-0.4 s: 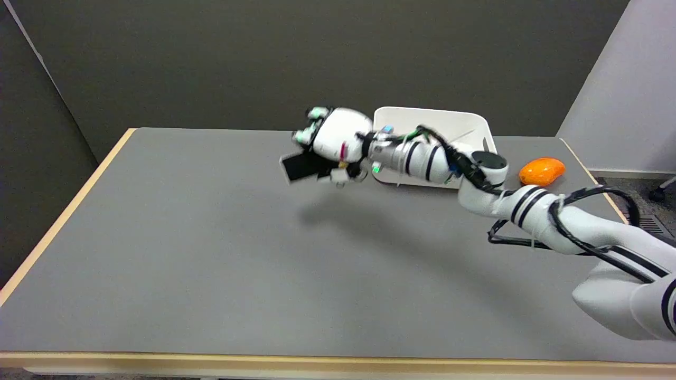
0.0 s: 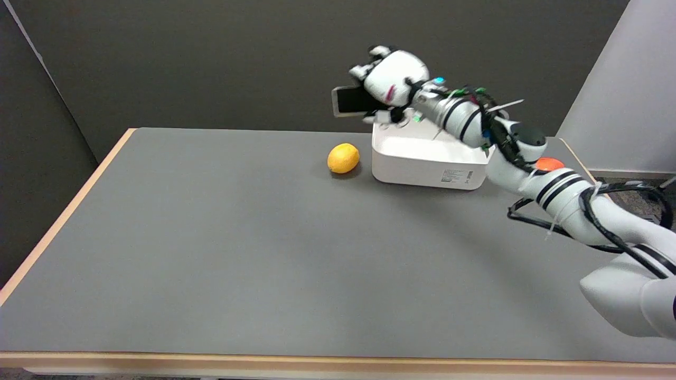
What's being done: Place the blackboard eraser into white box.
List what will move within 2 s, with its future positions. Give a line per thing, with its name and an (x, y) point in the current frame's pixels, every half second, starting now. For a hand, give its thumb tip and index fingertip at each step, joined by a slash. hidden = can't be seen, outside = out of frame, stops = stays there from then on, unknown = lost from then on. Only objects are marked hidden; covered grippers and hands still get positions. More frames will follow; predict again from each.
black blackboard eraser: (359, 100) (416, 95) (435, 122) (456, 159) (457, 161)
white five-fingered robot hand: (368, 119)/(354, 73) (427, 110)/(416, 70) (446, 136)/(436, 98) (437, 145)/(438, 87) (441, 100)/(458, 49)

